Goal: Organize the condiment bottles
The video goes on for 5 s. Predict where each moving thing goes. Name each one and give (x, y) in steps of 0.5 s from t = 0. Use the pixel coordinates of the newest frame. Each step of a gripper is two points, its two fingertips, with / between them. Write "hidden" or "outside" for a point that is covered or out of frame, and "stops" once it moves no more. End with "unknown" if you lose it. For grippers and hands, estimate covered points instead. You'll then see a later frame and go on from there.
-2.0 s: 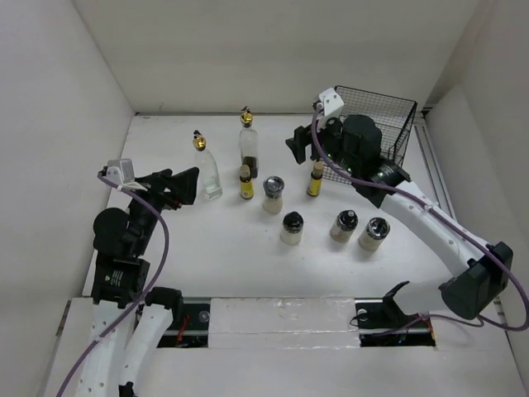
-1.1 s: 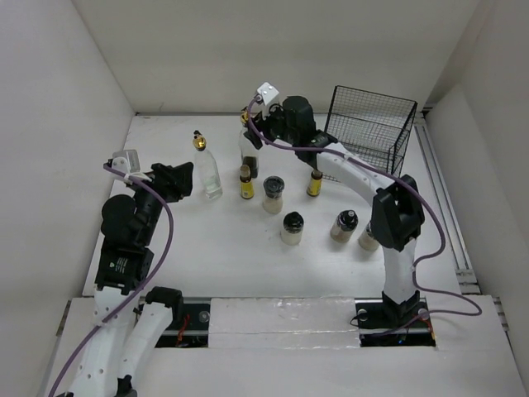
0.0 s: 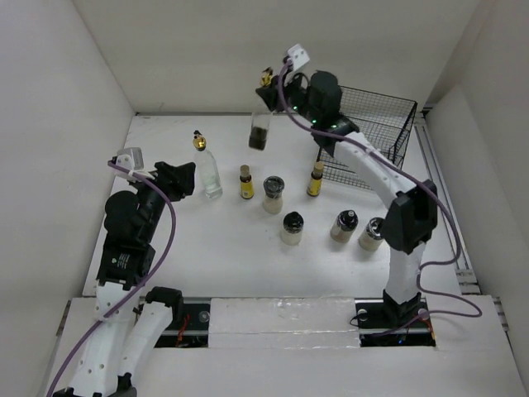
gold-spout bottle with dark contents: (262, 113) (356, 60) (362, 68) (362, 75) (351, 98) (346, 111) stops
clear gold-spout bottle: (207, 168) (207, 168) (207, 168) (207, 168) (207, 168) (207, 168) (207, 168) (207, 168) (207, 168) (207, 168) (205, 143)
robot's left gripper: (174, 165)/(192, 162) (175, 165)/(194, 163) (177, 164)/(196, 162) (177, 164)/(195, 162) (178, 165)/(197, 163) (179, 165)/(197, 163) (167, 168)/(191, 160) (144, 172)/(149, 167) (148, 174)/(167, 161) stops
robot's right gripper: (258, 87)/(266, 81) (351, 14)/(363, 11) (361, 36)/(372, 36) (365, 50)/(375, 52) (353, 75)/(362, 77) (349, 84)/(362, 88) (352, 67)/(376, 71) (241, 112)/(251, 96) (206, 155)/(212, 132) (188, 149)/(192, 140) (187, 121)/(192, 112)

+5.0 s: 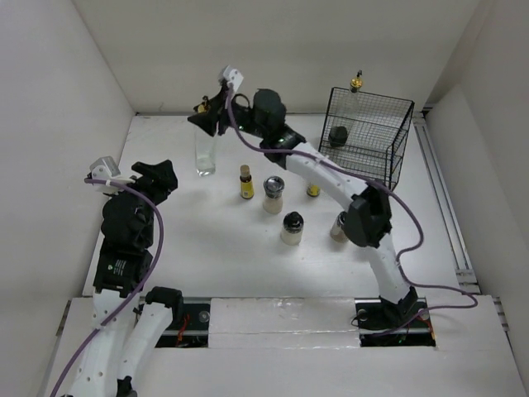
clear gold-spout bottle: (205, 141) (335, 84) (380, 91) (399, 95) (401, 90) (402, 83) (383, 108) (382, 118) stops
robot's left gripper: (149, 172)/(168, 160) (150, 172)/(168, 160) (152, 172)/(171, 160) (152, 172)/(171, 160) (152, 172)/(171, 160) (152, 172)/(171, 160) (152, 172)/(171, 160) (153, 172)/(172, 160) (155, 171)/(174, 160) (157, 170)/(177, 158) (159, 170)/(179, 158)
robot's right gripper: (189, 115)/(194, 106) (320, 29)/(332, 21) (386, 42)/(399, 40) (399, 46)/(412, 46) (417, 41)/(430, 45) (424, 32)/(436, 37) (394, 76)/(404, 81) (387, 84)/(404, 92) (349, 67)/(350, 67) (269, 166)/(289, 148) (269, 197)/(286, 178)

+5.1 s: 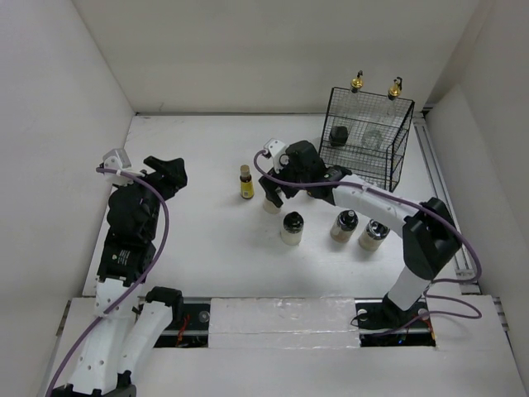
silver-lid spice jar: (273, 194) (277, 183) (304, 135) (341, 127) (342, 129) (336, 141) stops
black-lid jar of white seasoning: (292, 228) (292, 228) (292, 228) (292, 228) (292, 228) (292, 228) (292, 228) (292, 228) (318, 197) (348, 160) (373, 132)
robot's right gripper: (267, 198)/(283, 179) (266, 194)/(279, 180) (304, 120)/(323, 111) (333, 117)/(352, 111) (338, 109)/(357, 104) (328, 136)/(346, 132) (330, 127)/(352, 123) (286, 211)/(306, 192) (282, 229)/(297, 215) (315, 161)/(335, 152) (367, 124)/(387, 123)

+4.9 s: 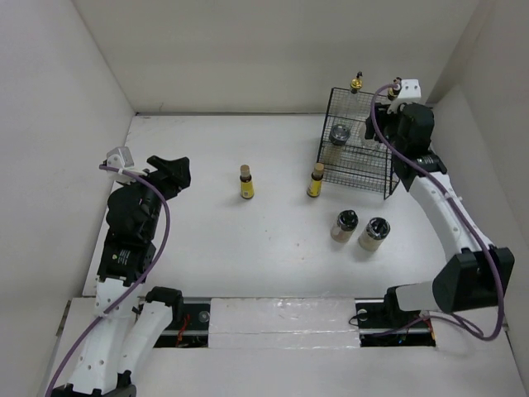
black-lid jar of white seasoning: (374, 129) (367, 137) (359, 144) (355, 151) stops
black-lid jar of tan seasoning: (344, 226) (344, 226) (344, 226) (344, 226) (344, 226) (355, 200) (371, 160) (385, 129) (388, 138) (381, 154) (379, 156)
robot's right gripper: (367, 119)/(387, 118) (367, 119)/(386, 118) (352, 135)/(370, 134) (352, 127)/(378, 126) (341, 191)/(364, 188) (333, 220)/(357, 216) (340, 199)/(360, 196) (386, 119)/(407, 122) (388, 128)/(407, 131) (377, 144)/(395, 147) (386, 124)/(412, 128)

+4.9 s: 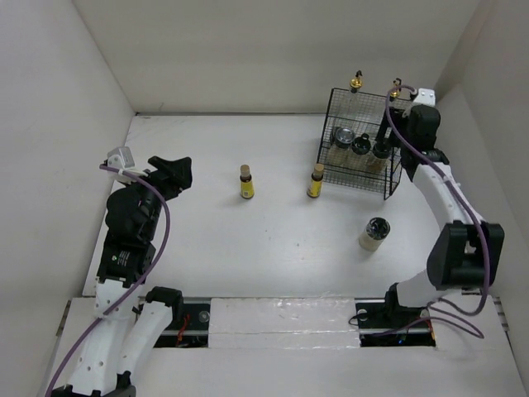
chrome-lid spice jar: (374, 234) (374, 234) (374, 234) (366, 205) (351, 168) (338, 153) (332, 160) stops
small yellow-label bottle: (315, 180) (315, 180) (315, 180) (315, 180) (315, 180) (315, 180) (315, 180) (315, 180) (315, 180) (318, 180) (352, 167)
robot's right gripper: (381, 128)/(406, 132) (372, 193)/(395, 197) (373, 214)/(386, 217) (374, 205)/(377, 206) (351, 130)/(354, 131) (341, 122)/(344, 122) (334, 138)/(337, 138) (325, 136)/(348, 136) (311, 172)/(329, 168) (314, 169)/(322, 167) (350, 149)/(360, 149)

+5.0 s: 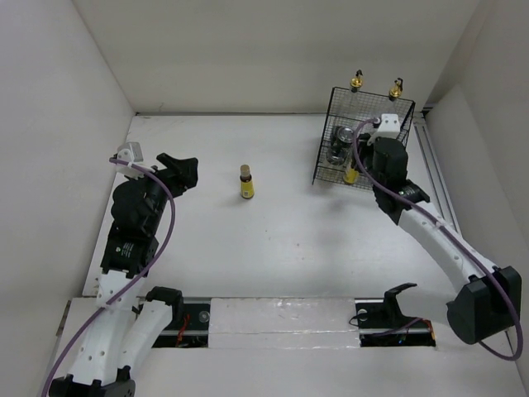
small yellow-label bottle: (354, 166) (358, 156) (359, 153) (356, 162) stops
small yellow-label bottle: (246, 182) (246, 182) (246, 182) (246, 182) (246, 182) (246, 182) (279, 163) (352, 122) (388, 155) (384, 158) (381, 162)
robot's left gripper: (172, 167)/(194, 158) (173, 167)/(195, 158) (173, 167)/(195, 158) (173, 167)/(195, 158) (176, 165)/(191, 159) (175, 166)/(192, 159) (175, 166)/(193, 159) (174, 166)/(194, 159) (175, 166)/(195, 159) (177, 166)/(197, 159) (180, 167)/(206, 158)
robot's right gripper: (353, 149)/(363, 149) (366, 134)/(376, 135) (360, 139)/(369, 140) (354, 145)/(370, 146) (314, 137)/(317, 137) (240, 178)/(257, 162) (235, 173)/(241, 167) (352, 107)/(362, 105) (390, 133)/(400, 134) (390, 133)/(399, 134) (379, 148)/(394, 151)

